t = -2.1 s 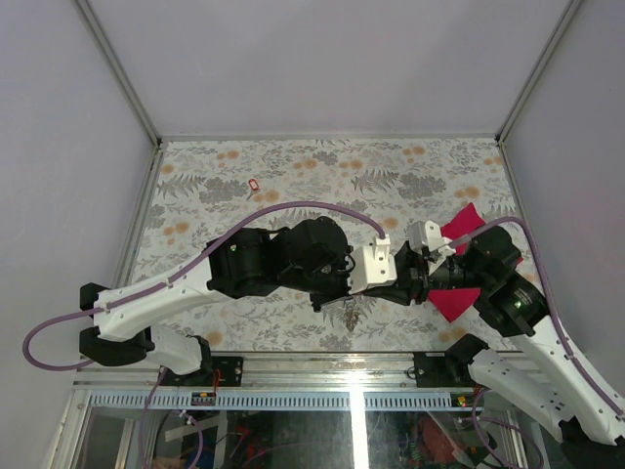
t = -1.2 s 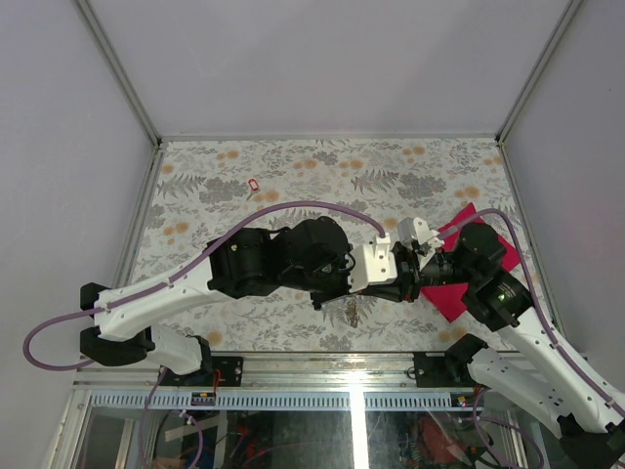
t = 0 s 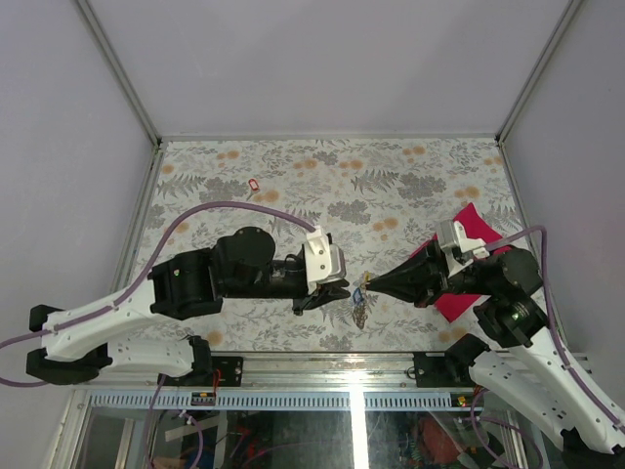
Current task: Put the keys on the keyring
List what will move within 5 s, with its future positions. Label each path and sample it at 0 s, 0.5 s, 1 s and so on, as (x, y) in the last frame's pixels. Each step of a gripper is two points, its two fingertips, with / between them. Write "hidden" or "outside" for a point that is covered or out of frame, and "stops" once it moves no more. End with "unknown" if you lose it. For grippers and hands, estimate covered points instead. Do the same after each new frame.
large metal keyring with clips: (360, 307) (363, 306) (363, 307) (362, 308) (363, 303) (363, 298) (363, 292) (361, 285) (359, 280) (357, 277) (356, 274)
key with blue tag: (357, 297) (360, 295) (362, 296) hidden hidden hidden (356, 288) (353, 280) (351, 276) stops
key with yellow tag: (366, 279) (366, 279) (366, 280) (368, 280) (366, 274) (363, 268) (358, 263) (354, 260) (352, 258) hidden hidden
robot's left gripper: (350, 289)/(351, 294) (353, 279)/(354, 289) (367, 287)/(368, 295) (369, 291)/(369, 291) (372, 290)/(372, 290) (372, 285)/(372, 285) (368, 274)/(368, 274) (367, 271)/(367, 271) (359, 257)/(359, 257) stops
robot's right gripper: (367, 285)/(367, 285) (369, 284)/(369, 284) (368, 285)/(368, 285) (369, 288)/(369, 288) (373, 287)/(372, 282) (386, 274)/(388, 265) (395, 278)/(398, 269) (394, 285)/(396, 274) (385, 291)/(385, 278) (368, 284)/(365, 275) (366, 279)/(363, 271)

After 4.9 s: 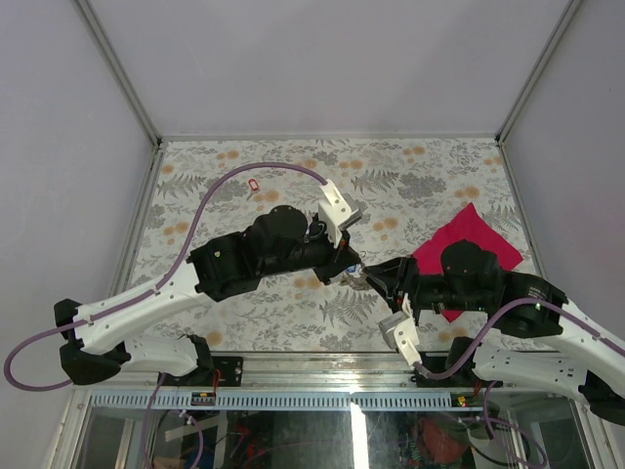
robot's right gripper: (366, 280)/(364, 272) (367, 275)/(364, 268) (367, 273)/(364, 266) (365, 272)/(363, 267) (363, 271)/(362, 269) (362, 267)/(361, 265) (362, 268)/(361, 265) (364, 279)/(362, 273) (362, 280)/(361, 274) stops

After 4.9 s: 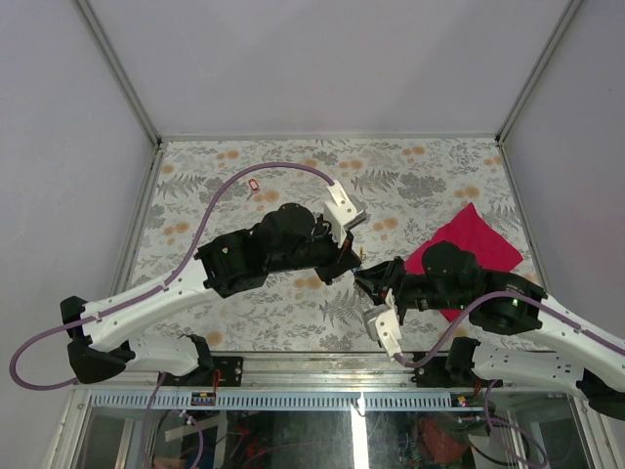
robot's right gripper: (357, 281)/(355, 276) (360, 276)/(358, 270) (367, 278)/(364, 270) (370, 276)/(367, 267) (370, 275)/(367, 267) (370, 274)/(368, 268) (372, 270)/(370, 264) (376, 270)/(376, 264) (371, 281)/(371, 270) (367, 282)/(368, 271) (364, 278)/(364, 268)

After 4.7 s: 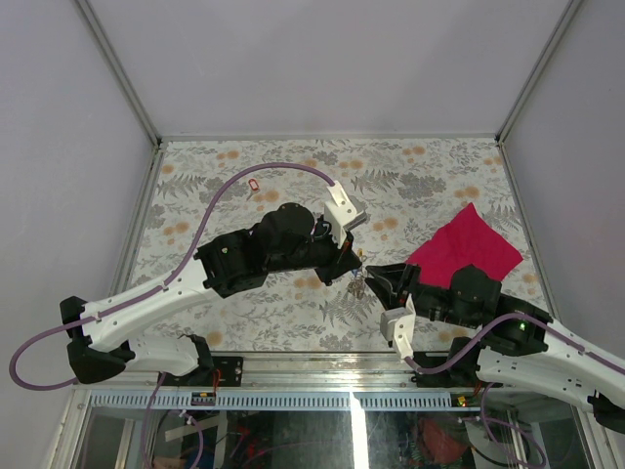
large metal keyring with clips: (357, 278) (355, 276) (354, 275) (367, 286) (377, 301) (368, 302) (365, 298) (362, 294) (362, 293) (364, 297) (363, 298)
key with blue tag: (355, 277) (351, 276) (349, 274) (356, 275) (379, 292) hidden hidden (350, 288) (354, 283) (358, 283) (358, 287)
key with yellow tag: (360, 256) (357, 253) (355, 251) (361, 264) (388, 314) hidden hidden (354, 268) (359, 264) stops
robot's left gripper: (362, 263)/(362, 263) (362, 263)/(362, 263) (360, 262)/(360, 262) (358, 263)/(359, 264) (355, 263)/(358, 270) (362, 271)/(363, 279) (365, 267)/(366, 276) (359, 266)/(360, 275) (358, 266)/(359, 275) (363, 270)/(363, 279) (363, 277)/(363, 277)
robot's right gripper: (365, 281)/(365, 270) (363, 277)/(363, 270) (364, 269)/(364, 269) (368, 270)/(368, 270) (377, 284)/(377, 284) (378, 291)/(378, 291) (372, 285)/(372, 285) (364, 276)/(364, 276) (368, 271)/(368, 271) (365, 274)/(365, 274) (364, 274)/(364, 274)

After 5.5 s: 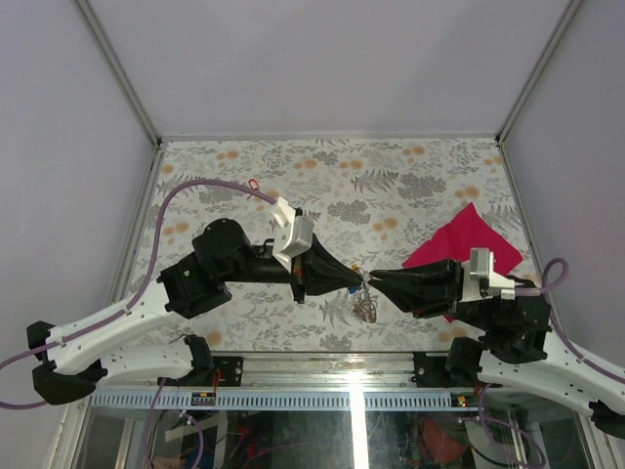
large metal keyring with clips: (365, 300) (365, 300) (351, 310) (345, 316) (346, 316) (344, 319) (342, 323) (343, 323) (343, 324) (347, 323) (357, 315)
robot's left gripper: (363, 279)/(363, 279) (369, 282)/(369, 282) (361, 302)/(361, 302) (345, 301)/(345, 301) (345, 303)/(345, 303) (344, 306)/(344, 306) (344, 309)/(344, 309) (343, 310)/(343, 310) (343, 310)/(343, 310) (344, 310)/(344, 310) (336, 289)/(339, 302)
robot's right gripper: (369, 281)/(370, 274) (383, 290)/(386, 278) (373, 312)/(375, 298) (357, 316)/(359, 302) (350, 310)/(352, 296) (347, 309)/(348, 298) (349, 309)/(351, 296) (347, 310)/(348, 298) (347, 311)/(347, 305) (346, 309)/(346, 308) (352, 301)/(352, 301)

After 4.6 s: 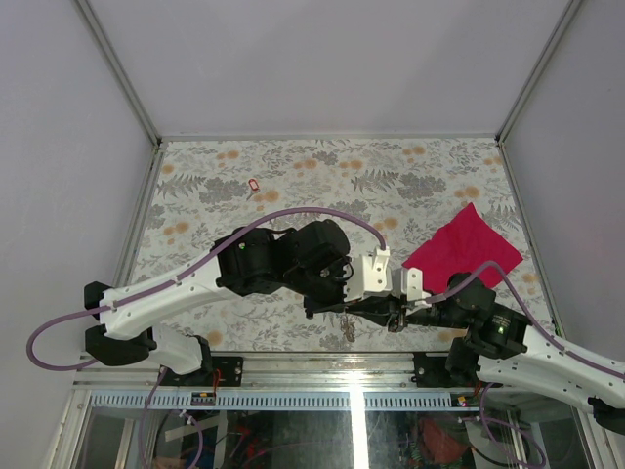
large metal keyring with clips: (348, 322) (360, 312) (365, 307) (362, 307) (360, 306) (357, 310) stops
robot's left gripper: (343, 310)/(343, 310) (331, 280)/(336, 297) (289, 210)/(306, 219) (255, 197)/(270, 196) (250, 180)/(262, 177) (253, 179)/(260, 177) (253, 181)/(260, 179) (250, 185)/(257, 183) (250, 187)/(253, 186) (251, 187)/(251, 187) (245, 185)/(251, 184)
robot's right gripper: (345, 309)/(345, 309) (358, 299)/(358, 299) (372, 288)/(372, 288) (369, 290)/(369, 290) (365, 291)/(365, 291) (364, 294)/(364, 294) (364, 296)/(364, 296) stops

